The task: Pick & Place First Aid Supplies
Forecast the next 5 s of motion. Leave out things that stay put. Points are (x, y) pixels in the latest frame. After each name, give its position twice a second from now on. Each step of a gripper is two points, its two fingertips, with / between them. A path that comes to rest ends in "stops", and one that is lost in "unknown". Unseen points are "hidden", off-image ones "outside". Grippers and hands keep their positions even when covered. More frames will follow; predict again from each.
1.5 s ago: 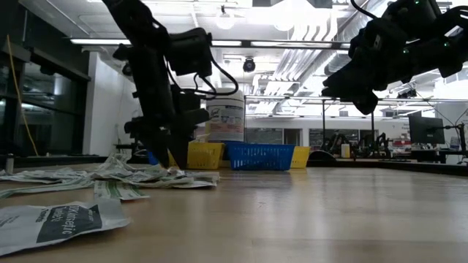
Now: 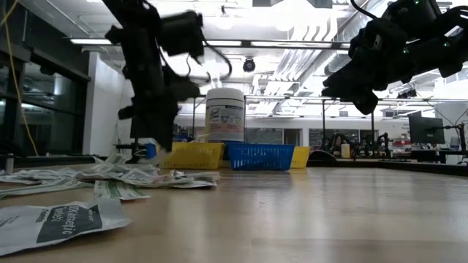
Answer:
small pale bandage packet: (153, 156) (167, 149) (182, 143) (197, 137) (203, 139) (201, 141) hidden hidden hidden hidden hidden
robot's left gripper: (167, 151)/(167, 151) (193, 123)/(193, 123) (199, 121)/(199, 121) (200, 133)/(200, 133) (205, 135)/(205, 135) (204, 137)/(206, 136) (199, 118)/(209, 114) (155, 117)/(158, 112) (124, 134)/(126, 126) (104, 156)/(109, 147) (100, 160)/(107, 151)

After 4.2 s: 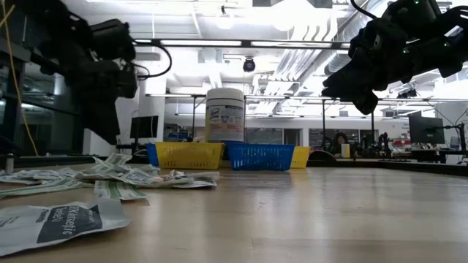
white printed bandage packet: (118, 160) (118, 160) (118, 160) (118, 160) (118, 160) (119, 159) (129, 140) (155, 118) (180, 112) (185, 134) (190, 139)
robot's left gripper: (113, 142)/(116, 133) (97, 163)/(103, 155) (109, 156)/(115, 146) (111, 155)/(117, 144) (114, 160)/(120, 150) (114, 157)/(115, 157) (132, 131)/(132, 131) (161, 96)/(161, 96) (179, 105)/(179, 105) (185, 130)/(185, 130) (190, 140)/(190, 140)

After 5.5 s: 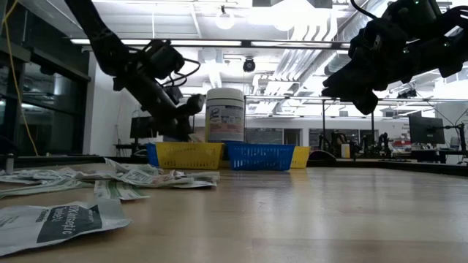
long white bandage packet: (118, 166) (118, 166) (118, 166) (118, 166) (118, 166) (118, 166) (118, 166) (118, 166) (123, 155) (129, 144) (149, 120)
robot's left gripper: (190, 141)/(194, 139) (192, 123)/(198, 119) (148, 126)/(153, 123) (123, 147)/(127, 140) (117, 164)/(128, 150) (124, 171)/(135, 157) (119, 174)/(130, 160) (121, 172)/(125, 169) (126, 169)/(126, 169) (125, 140)/(125, 140) (145, 105)/(145, 105)

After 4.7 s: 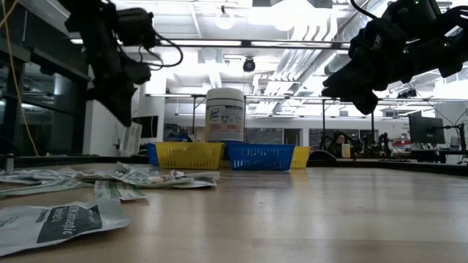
long white bandage packet: (131, 140) (167, 117) (196, 121) (195, 136) (194, 141) stops
square white wipe packet: (143, 169) (143, 169) (143, 169) (143, 169) (143, 169) (143, 169) (143, 169) (143, 169) (143, 169) (141, 169) (148, 145)
robot's left gripper: (128, 125)/(128, 125) (169, 94)/(169, 94) (188, 111)/(188, 111) (184, 127)/(184, 127) (180, 124)/(188, 123) (146, 124)/(152, 122) (133, 156)/(141, 152) (139, 156)/(148, 152) (136, 170)/(145, 167) (136, 170)/(137, 170) (146, 149)/(146, 149)

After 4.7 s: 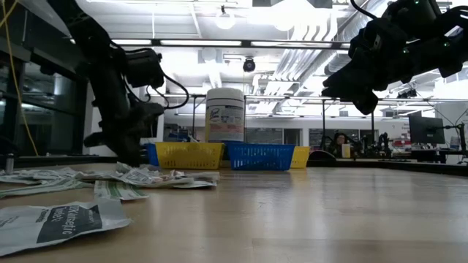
square white wipe packet: (140, 169) (153, 129) (181, 103) (209, 76) (226, 62) (226, 61) (227, 66) (231, 75) (238, 88) (261, 119) (263, 135)
robot's left gripper: (135, 168)/(135, 168) (158, 129)/(159, 129) (200, 82)/(200, 82) (210, 59)/(210, 59) (221, 57)/(221, 57) (222, 56)/(222, 56) (223, 57)/(223, 57) (223, 59)/(223, 59) (214, 65)/(221, 59) (193, 65)/(201, 59) (185, 73)/(193, 66)
robot's right gripper: (323, 85)/(322, 93) (323, 85)/(322, 93) (318, 81)/(319, 89) (308, 61)/(308, 75) (252, 42)/(257, 56) (221, 56)/(229, 69) (227, 65)/(231, 71) (230, 71)/(230, 72) (241, 94)/(241, 94) (270, 127)/(270, 127) (270, 142)/(270, 142)

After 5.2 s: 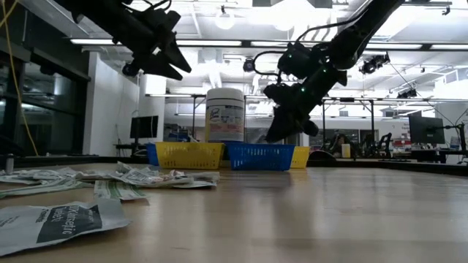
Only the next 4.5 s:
small white sachet: (53, 173) (53, 173) (53, 173) (53, 173) (53, 173) (53, 173) (53, 173) (58, 163) (156, 93) (200, 53)
robot's left gripper: (182, 77)/(191, 70) (178, 84)/(186, 77) (160, 103)/(166, 95) (109, 125)/(118, 121) (58, 149)/(74, 147) (55, 162)/(71, 159) (46, 176)/(54, 176) (51, 172)/(51, 172) (168, 93)/(168, 93) (208, 46)/(208, 46)
robot's right gripper: (268, 141)/(269, 142) (264, 124)/(270, 130) (264, 92)/(268, 100) (256, 82)/(258, 92) (255, 86)/(259, 94) (256, 86)/(260, 95) (256, 87)/(260, 95) (258, 90)/(262, 98) (248, 73)/(251, 82) (233, 35)/(239, 43)

